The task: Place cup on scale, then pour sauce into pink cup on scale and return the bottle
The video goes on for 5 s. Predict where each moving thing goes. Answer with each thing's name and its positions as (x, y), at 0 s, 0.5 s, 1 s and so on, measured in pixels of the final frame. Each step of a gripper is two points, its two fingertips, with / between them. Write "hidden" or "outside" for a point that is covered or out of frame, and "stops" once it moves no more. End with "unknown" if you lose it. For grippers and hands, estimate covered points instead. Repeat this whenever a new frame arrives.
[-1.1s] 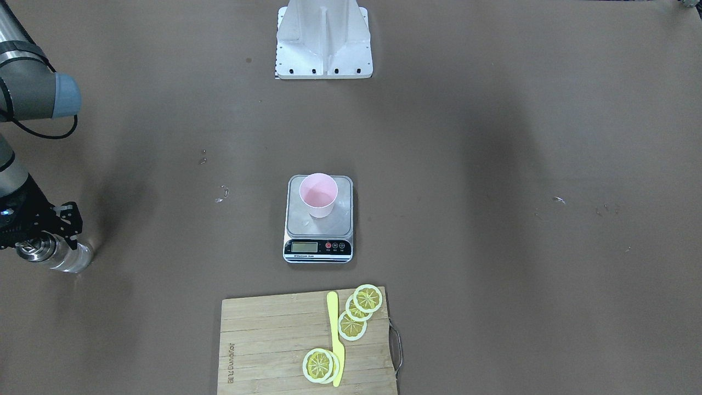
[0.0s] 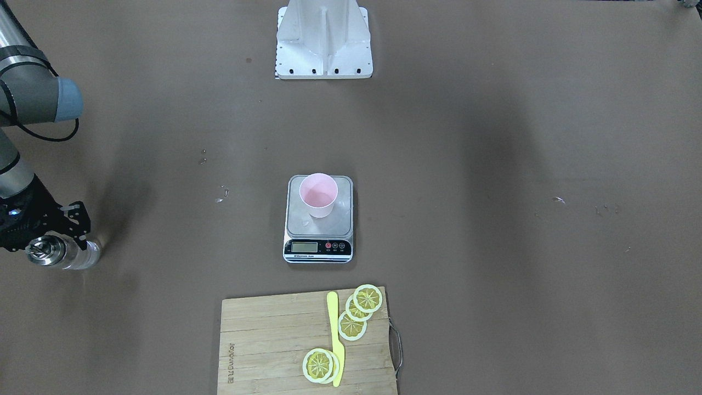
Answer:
robot's right gripper: (83, 247)/(48, 257) (85, 245)/(50, 255) (85, 244)/(50, 254) (86, 243)/(51, 253) (86, 242)/(51, 252) (86, 242)/(51, 252) (86, 242)/(51, 252) (86, 242)/(51, 252) (88, 241)/(48, 252) (90, 236)/(39, 249) (73, 203)/(22, 216)

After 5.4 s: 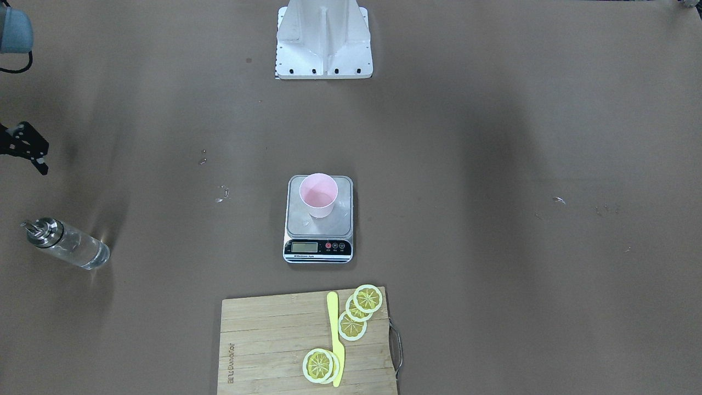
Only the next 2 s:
robot's right gripper: (47, 174)/outside outside outside outside outside

